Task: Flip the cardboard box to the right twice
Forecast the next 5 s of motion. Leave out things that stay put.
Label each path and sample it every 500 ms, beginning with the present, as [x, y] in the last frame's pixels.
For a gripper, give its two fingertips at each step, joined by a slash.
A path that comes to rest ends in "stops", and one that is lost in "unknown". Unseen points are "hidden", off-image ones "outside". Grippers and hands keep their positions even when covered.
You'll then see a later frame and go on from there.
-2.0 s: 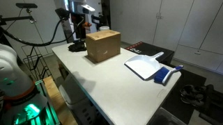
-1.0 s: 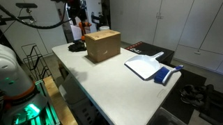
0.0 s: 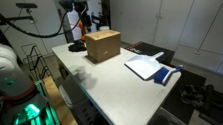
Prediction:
cardboard box: [103, 45] [103, 45] [103, 45] [103, 45] [104, 45] [106, 44] [108, 43] [109, 46] [108, 50] stops
gripper: [90, 32]/[85, 27] [94, 39]/[89, 33] [101, 40]/[94, 35] [107, 40]/[100, 34] [109, 42]/[103, 36] [113, 46]/[108, 41] [115, 50]/[110, 45] [110, 55]/[106, 49] [104, 54]/[101, 48] [95, 47]/[95, 42] [96, 45]/[96, 40]

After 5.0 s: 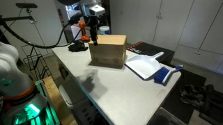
gripper: [96, 45]/[96, 40] [102, 35]/[104, 30] [110, 35]/[112, 31] [114, 34]/[115, 31] [115, 37]/[114, 35] [115, 38]/[115, 37] [115, 37]/[114, 37] [113, 35]/[113, 35] [112, 32]/[112, 32] [111, 31]/[112, 31] [111, 30]/[112, 30]

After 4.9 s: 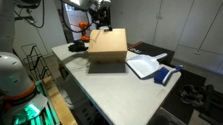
cardboard box: [108, 46] [108, 46] [113, 44] [112, 46] [111, 48] [111, 48] [111, 48] [111, 48] [111, 49] [111, 49] [109, 48]
gripper: [112, 30]/[112, 30] [111, 30]/[111, 30] [110, 23]/[110, 23] [105, 16]/[107, 18] [99, 12]/[104, 19] [97, 12]/[101, 18] [99, 15]/[101, 20] [98, 21]/[97, 24] [99, 28]/[95, 29] [98, 35]/[92, 35] [93, 39]/[90, 39]

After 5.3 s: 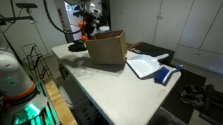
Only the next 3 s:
cardboard box: [107, 48] [102, 52] [101, 53] [101, 52] stops
gripper: [90, 39]/[89, 38] [90, 37]/[89, 37] [89, 36]/[89, 36] [88, 36]/[87, 36] [90, 33]/[87, 33] [91, 29]/[86, 28] [94, 27]/[87, 26]

